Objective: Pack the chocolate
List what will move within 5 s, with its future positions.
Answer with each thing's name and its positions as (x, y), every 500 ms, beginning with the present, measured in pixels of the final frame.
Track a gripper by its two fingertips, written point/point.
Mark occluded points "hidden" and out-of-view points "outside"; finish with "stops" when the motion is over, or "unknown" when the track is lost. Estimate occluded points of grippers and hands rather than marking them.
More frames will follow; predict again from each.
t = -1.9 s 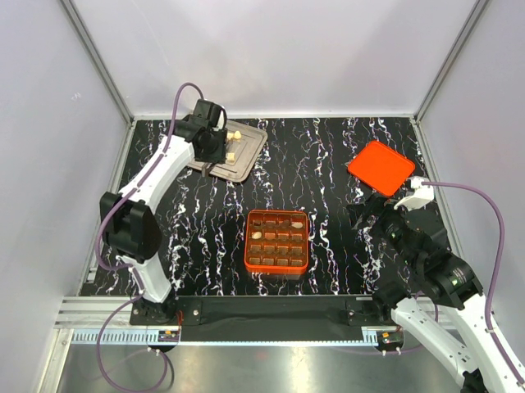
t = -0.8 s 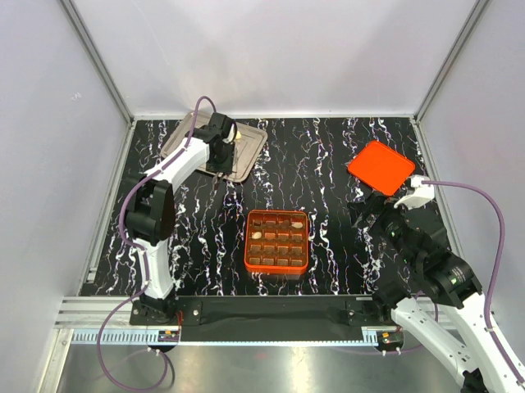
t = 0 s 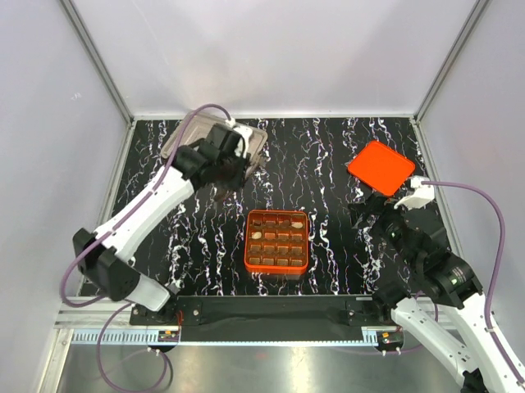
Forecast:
metal tongs: (240, 181) (236, 231) (239, 240) (242, 222) (232, 178) (217, 157) (212, 159) (212, 158) (213, 156) (236, 181) (244, 218)
white chocolate piece: (258, 170) (264, 219) (268, 230) (270, 235) stops
white rectangular chocolate: hidden (218, 146) (218, 146) (218, 146) hidden hidden hidden hidden hidden (279, 184) (282, 210)
robot's left gripper: (235, 183)/(243, 185) (233, 231)/(241, 235) (237, 243)/(244, 247) (234, 239)/(245, 245) (226, 161)/(241, 164) (206, 158)/(219, 158) (206, 160)/(218, 160) (209, 163)/(218, 164) (208, 160)/(216, 160) (237, 180)/(245, 182) (240, 222)/(247, 226)
robot's right gripper: (351, 205)/(379, 209) (355, 207)/(383, 212) (355, 206)/(383, 212) (355, 205)/(383, 211) (351, 206)/(377, 211) (346, 205)/(371, 210) (344, 206)/(370, 210) (341, 204)/(367, 207) (343, 204)/(370, 208) (352, 203)/(380, 208) (355, 205)/(383, 211)

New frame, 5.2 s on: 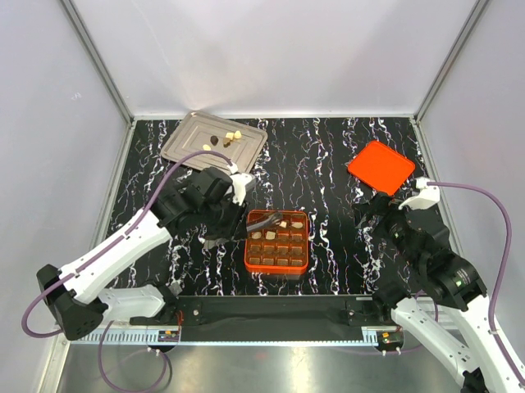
metal tongs: (243, 230) (248, 235) (251, 232) (244, 206) (221, 154) (204, 158) (204, 162) (204, 164) (204, 162) (214, 168) (244, 189)
white rectangular chocolate: (283, 223) (282, 237) stops
white oval chocolate: (207, 148) (207, 148) (207, 148) (207, 148) hidden hidden hidden hidden hidden hidden (273, 175)
robot's left gripper: (240, 232)/(247, 236) (243, 237)/(250, 241) (247, 235)/(254, 240) (244, 220)/(254, 225) (203, 153)/(217, 154) (196, 165)/(209, 164) (198, 164)/(210, 163) (199, 166)/(208, 166) (199, 166)/(207, 166) (201, 163)/(209, 162) (238, 184)/(246, 186)
robot's right gripper: (355, 205)/(383, 211) (357, 206)/(385, 212) (359, 206)/(387, 212) (359, 206)/(387, 212) (356, 204)/(383, 210) (349, 203)/(376, 208) (345, 202)/(372, 207) (344, 200)/(371, 205) (345, 200)/(372, 205) (345, 201)/(372, 205) (352, 202)/(379, 207)

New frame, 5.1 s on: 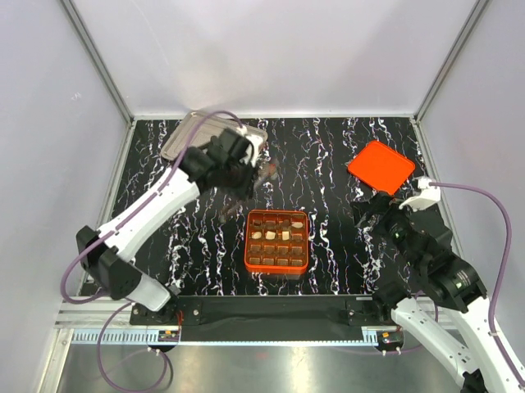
metal tongs: (249, 192) (262, 219) (270, 238) (272, 244) (259, 219) (225, 154) (211, 149) stops
white oval chocolate: (273, 175) (289, 204) (298, 225) (297, 235) stops
robot's left gripper: (243, 193)/(251, 196) (254, 236)/(261, 240) (267, 240)/(274, 244) (265, 247)/(274, 252) (267, 227)/(278, 234) (219, 154)/(233, 155) (201, 155)/(214, 155) (200, 157)/(213, 157) (203, 156)/(214, 156) (203, 158)/(212, 158) (209, 155)/(218, 156)
robot's right gripper: (353, 202)/(380, 208) (360, 207)/(388, 214) (363, 207)/(391, 213) (363, 207)/(391, 213) (363, 207)/(391, 213) (359, 206)/(386, 213) (352, 204)/(378, 210) (345, 201)/(372, 206) (345, 200)/(372, 205) (346, 201)/(372, 205) (349, 203)/(376, 208)

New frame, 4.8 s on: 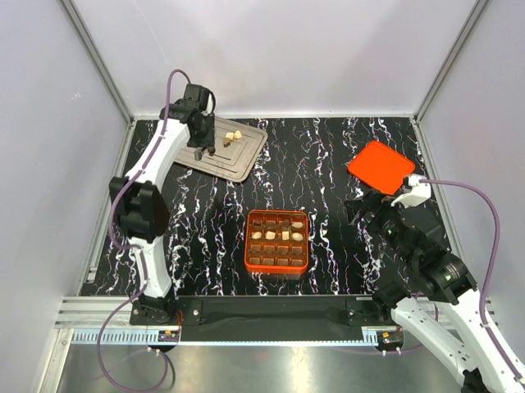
metal tongs: (204, 144) (214, 160) (209, 157) (208, 158) (208, 160) (211, 161) (226, 205) (229, 242) (228, 251) (229, 242) (232, 206)
dark oval chocolate: (211, 150) hidden hidden hidden hidden hidden (261, 208) (260, 227) (258, 241) (257, 247) (257, 247)
robot's left gripper: (202, 147)/(210, 147) (205, 166)/(216, 166) (200, 163)/(213, 163) (200, 162)/(211, 162) (201, 163)/(209, 164) (201, 157)/(210, 158) (230, 202)/(239, 205) (223, 243)/(231, 248) (222, 252)/(231, 256) (222, 253)/(233, 258) (225, 212)/(239, 217)
robot's right gripper: (347, 201)/(374, 206) (351, 205)/(378, 210) (354, 204)/(382, 209) (353, 204)/(381, 208) (353, 204)/(381, 208) (354, 204)/(382, 209) (354, 204)/(382, 209) (356, 207)/(384, 212) (358, 208)/(385, 214) stops

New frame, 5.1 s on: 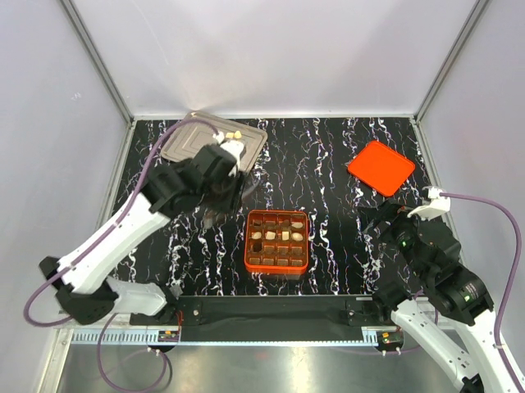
metal tongs: (232, 201) (223, 152) (225, 153) (223, 156) (222, 158) (220, 150) (219, 152) (234, 176) (238, 228) (242, 247) (245, 247)
robot's left gripper: (226, 200)/(240, 205) (213, 157)/(227, 158) (216, 158)/(228, 159) (214, 156)/(225, 158) (216, 158)/(225, 159) (215, 155)/(224, 157) (213, 156)/(221, 157) (232, 180)/(241, 183) (231, 237)/(240, 242) (237, 247)/(246, 252) (239, 248)/(249, 254)
robot's right gripper: (361, 207)/(388, 213) (359, 208)/(385, 213) (353, 204)/(379, 209) (350, 203)/(377, 208) (350, 203)/(377, 208) (350, 204)/(376, 209) (351, 204)/(378, 209) (353, 206)/(380, 211) (359, 209)/(386, 214) stops

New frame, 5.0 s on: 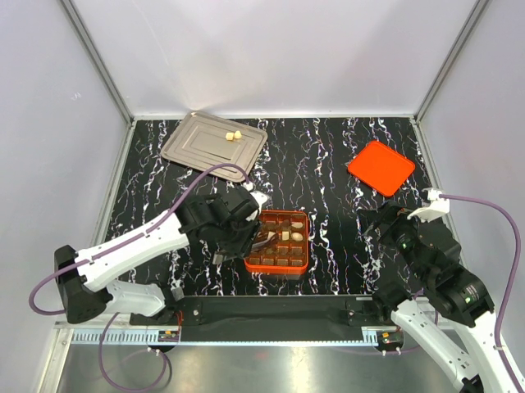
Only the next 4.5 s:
metal tongs: (245, 247) (251, 185) (226, 148) (222, 145) (222, 151) (223, 155) (222, 156) (220, 147) (222, 153) (224, 156)
robot's left gripper: (239, 248)/(249, 254) (241, 184)/(254, 189) (216, 152)/(229, 154) (213, 151)/(225, 152) (216, 154)/(227, 155) (217, 155)/(227, 157) (217, 156)/(226, 157) (214, 147)/(224, 149) (215, 158)/(226, 160) (216, 156)/(227, 158)

